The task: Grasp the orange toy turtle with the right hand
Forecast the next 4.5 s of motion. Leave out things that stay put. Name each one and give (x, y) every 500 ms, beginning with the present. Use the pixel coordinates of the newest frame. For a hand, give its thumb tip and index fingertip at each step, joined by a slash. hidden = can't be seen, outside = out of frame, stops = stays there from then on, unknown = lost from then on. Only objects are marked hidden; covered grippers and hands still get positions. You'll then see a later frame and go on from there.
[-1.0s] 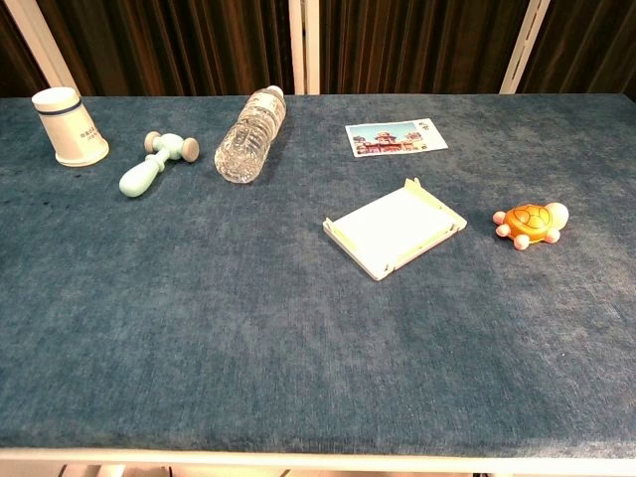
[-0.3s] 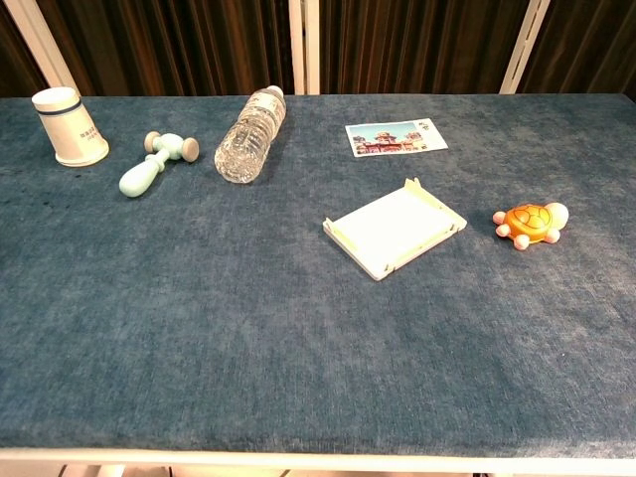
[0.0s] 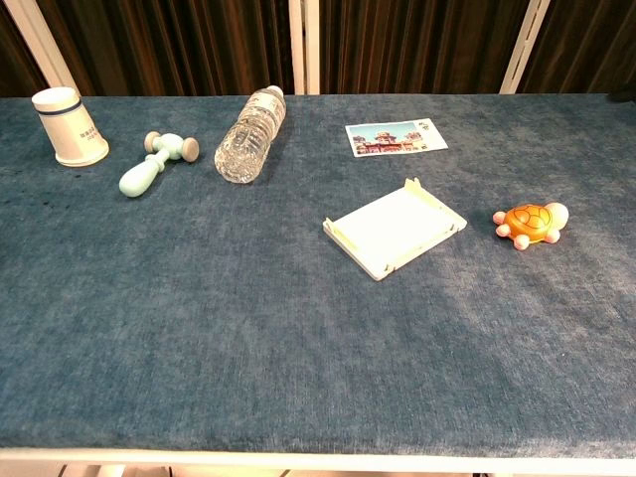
orange toy turtle: (531, 225) (528, 223) (523, 220) (530, 225) (538, 233) (538, 231) (545, 227) (527, 230) (537, 230) (554, 238)
right robot hand: outside (546, 229)/(497, 144) (532, 232)/(509, 204) (534, 234)/(517, 210) (549, 252)/(508, 195) (537, 238)/(526, 218) (544, 235)/(535, 214) (548, 237)/(511, 191) (546, 238)/(526, 208) (570, 250)/(533, 192)

